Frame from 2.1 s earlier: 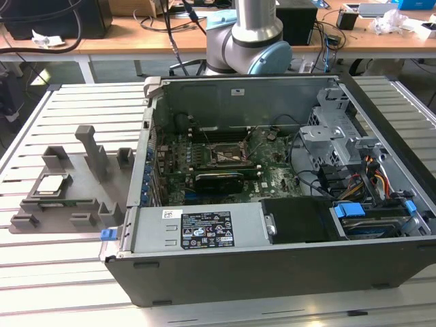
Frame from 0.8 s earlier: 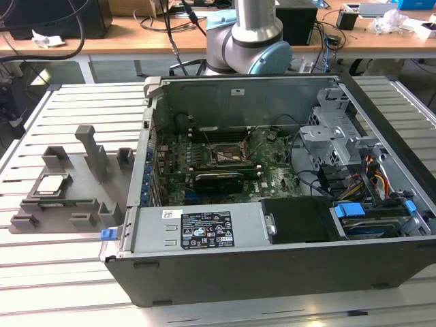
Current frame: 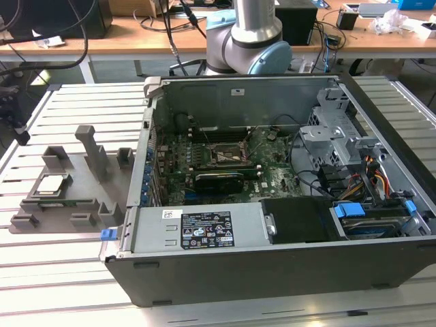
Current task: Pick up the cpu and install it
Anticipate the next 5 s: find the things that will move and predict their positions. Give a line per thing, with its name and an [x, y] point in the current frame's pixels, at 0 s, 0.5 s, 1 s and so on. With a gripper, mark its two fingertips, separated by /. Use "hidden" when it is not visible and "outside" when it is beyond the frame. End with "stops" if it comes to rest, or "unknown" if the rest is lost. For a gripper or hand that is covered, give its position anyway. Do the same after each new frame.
gripper: [29, 146]/[1, 147] [33, 145]/[6, 146] [35, 147]/[7, 147] [38, 151]/[11, 152] [39, 154]/[13, 154] [40, 155]/[14, 156] [41, 156]/[15, 157] [42, 157]/[16, 158] [43, 158]/[17, 159] stops

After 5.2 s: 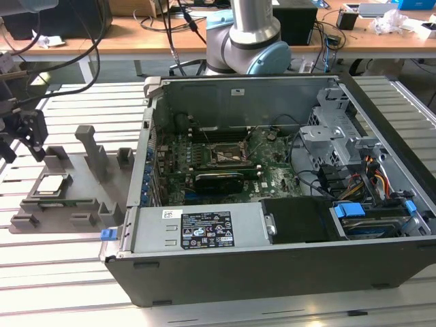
gripper: [44, 161]/[19, 162] [45, 162]/[20, 163] [46, 163]/[20, 164] [47, 165]/[22, 166] [49, 167]/[24, 168] [51, 170]/[26, 171] [54, 174]/[29, 174] [57, 177]/[33, 178] [60, 180]/[36, 181] [62, 182]/[38, 184] [63, 182]/[39, 184]

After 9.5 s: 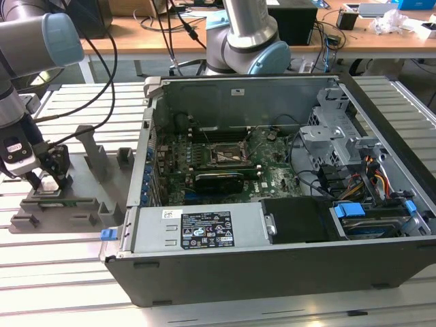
silver square CPU: [50, 184] [50, 184] [48, 181] [45, 178] [43, 176] [42, 174] [40, 171] [38, 170] [37, 168] stops
gripper: [65, 186]/[45, 187] [65, 186]/[45, 187] [63, 183]/[42, 184] [61, 180]/[40, 181] [60, 177]/[38, 179] [58, 174]/[36, 176] [56, 172]/[34, 173] [55, 171]/[33, 172] [55, 170]/[32, 171] stops

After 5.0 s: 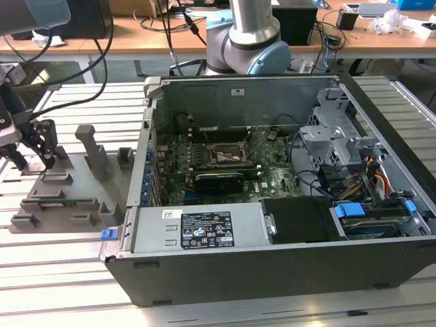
silver square CPU: [35, 166] [34, 164] [32, 162] [31, 161] [30, 158] [28, 156] [26, 153] [25, 151] [23, 149] [22, 146] [20, 143]
gripper: [53, 167]/[30, 169] [52, 166]/[29, 167] [51, 164]/[28, 166] [50, 163]/[27, 164] [48, 160]/[25, 162] [47, 158]/[23, 159] [45, 155]/[21, 156] [44, 153]/[20, 155] [42, 151]/[18, 152] [41, 149]/[17, 150] [40, 147]/[15, 148]

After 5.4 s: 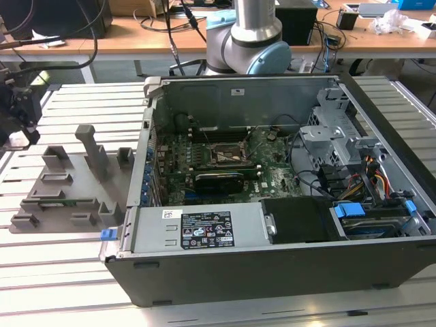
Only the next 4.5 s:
silver square CPU: [18, 141] [16, 138] [14, 135] [12, 132] [11, 129] [9, 126] [7, 123] [5, 119] [3, 115] [1, 111]
gripper: [38, 144]/[13, 146] [36, 142]/[11, 143] [35, 139]/[9, 141] [33, 137]/[8, 138] [31, 134]/[5, 136] [29, 131]/[3, 133] [28, 129]/[1, 130] [25, 125]/outside [23, 122]/outside [20, 118]/outside

